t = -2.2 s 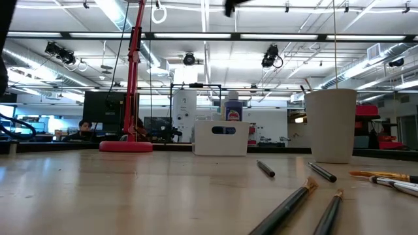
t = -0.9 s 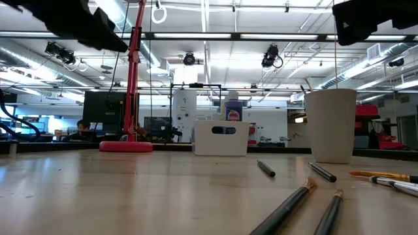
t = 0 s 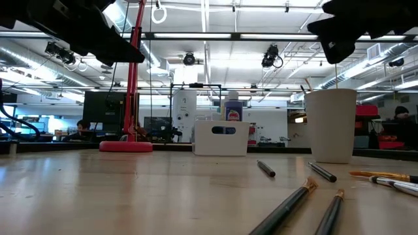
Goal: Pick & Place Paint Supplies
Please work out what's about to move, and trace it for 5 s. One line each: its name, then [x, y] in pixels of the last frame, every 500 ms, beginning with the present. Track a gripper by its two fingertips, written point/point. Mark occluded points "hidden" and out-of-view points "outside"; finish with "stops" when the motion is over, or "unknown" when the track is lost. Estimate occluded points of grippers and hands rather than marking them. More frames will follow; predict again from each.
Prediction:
robot's left gripper: [144, 59]/[141, 56] [151, 64]/[149, 61] [150, 63]/[148, 60] [153, 65]/[152, 63] [152, 64]/[151, 63] [155, 58]/[154, 57] [155, 58]/[154, 57] [155, 58]/[154, 57] [155, 58]/[154, 57] [155, 58]/[154, 57] [159, 55]/[159, 54]
robot's right gripper: [323, 9]/[308, 27] [318, 0]/[301, 22] [367, 9]/[342, 40] [392, 54]/[373, 78] [389, 62]/[373, 83] [388, 74]/[375, 93] [398, 100]/[384, 114] [401, 111]/[385, 124] [398, 109]/[382, 122] [390, 97]/[374, 114] [393, 148]/[375, 158]

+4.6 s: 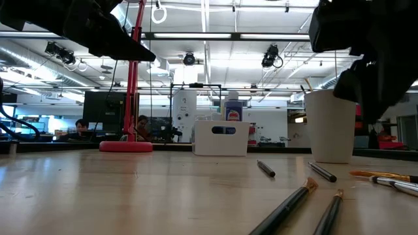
black paintbrush with long gold ferrule: [396, 177] [396, 177] [396, 177] [395, 177] [396, 165] [398, 146] [351, 61] [324, 60] [329, 105] [332, 121] [333, 121]
robot's left gripper: [155, 58]/[154, 57] [160, 55]/[160, 54] [160, 52]/[157, 49] stops
robot's right gripper: [389, 100]/[371, 118] [380, 156]/[363, 162] [380, 165]/[364, 166] [367, 175]/[355, 176] [362, 180]/[362, 180] [355, 142]/[355, 142] [291, 29]/[291, 29] [309, 30]/[309, 30] [311, 61]/[312, 61] [302, 49]/[308, 47] [292, 32]/[296, 34]

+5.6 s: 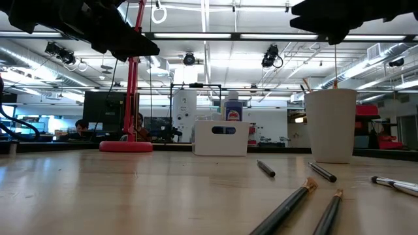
black paintbrush with wide orange bristles: [285, 209] [285, 209] [285, 209] [285, 209] [285, 209] [285, 209] [285, 209] [285, 209] [285, 209] [285, 209] [274, 210]
black paintbrush with pointed orange bristles: [329, 214] [329, 214] [329, 214] [329, 214] [329, 214] [329, 214] [329, 214] [329, 214] [330, 214] [328, 214] [304, 214]
robot's right gripper: [292, 11]/[290, 23] outside/[290, 10] outside/[286, 10] outside/[286, 10] outside/[286, 14] outside/[286, 20] [317, 0]/[294, 25] [344, 43]/[302, 67] [332, 62]/[296, 81] [343, 146]/[295, 151] [325, 195]/[295, 190]

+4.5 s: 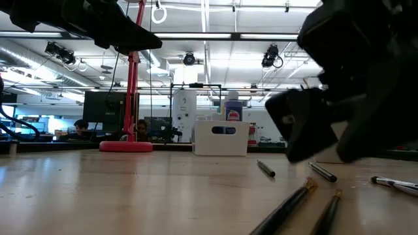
black paintbrush with wide orange bristles: [285, 209] [274, 210] [157, 204] [234, 123] [269, 63] [302, 54] [327, 55] [319, 45] [327, 48] [345, 39] [358, 30]
black paintbrush with pointed orange bristles: [328, 214] [304, 214] [180, 213] [216, 212] [230, 212] stops
white cup: [331, 125] [331, 125] hidden [331, 125] [331, 125] [333, 125] [340, 126] [349, 127] stops
robot's right gripper: [343, 146]/[295, 151] [325, 195]/[295, 190] [316, 185]/[314, 185] [310, 101]/[309, 101] [300, 44]/[300, 44] [318, 33]/[318, 33] [344, 31]/[343, 31] [337, 21]/[336, 21] [353, 31]/[353, 31] [379, 16]/[379, 16] outside

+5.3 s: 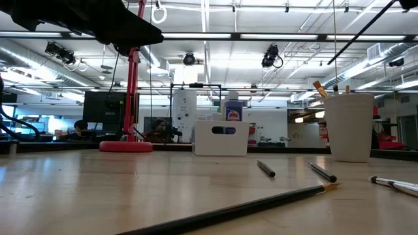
black paintbrush with wide orange bristles: [364, 29] [364, 38] [364, 46] [360, 82] [357, 118] stops
robot's left gripper: [163, 39]/[162, 35] [163, 38]/[161, 35] [164, 36]/[162, 32] [164, 35]/[162, 32] [164, 35]/[162, 32] [166, 35]/[166, 30] [166, 35]/[167, 33] [169, 34]/[170, 31] [171, 22]/[173, 20] [176, 7]/[178, 4] [177, 9]/[178, 6]
robot's right gripper: outside outside [391, 11]/[392, 11] [388, 46]/[390, 46] [377, 61]/[384, 65] [299, 5]/[297, 18] [369, 10]/[349, 26] outside outside outside outside

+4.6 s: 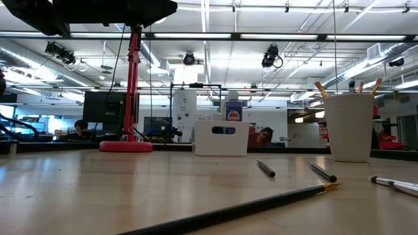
thin black paintbrush: hidden hidden hidden hidden hidden hidden hidden [337, 43] [334, 78] [341, 110] [342, 122]
robot's left gripper: [176, 8]/[178, 5] [177, 9]/[178, 6] [176, 8]/[178, 5] [176, 4]/[177, 2] [176, 3]/[177, 1] [175, 3]/[177, 1] [176, 3]/[177, 1] [175, 2]/[177, 1] [178, 5]/[178, 2] [178, 3]/outside [190, 29]/[189, 23]
robot's right gripper: outside outside outside outside outside outside outside [311, 18]/[311, 18] [315, 55]/[315, 55] [323, 86]/[325, 85] [303, 62]/[305, 58]

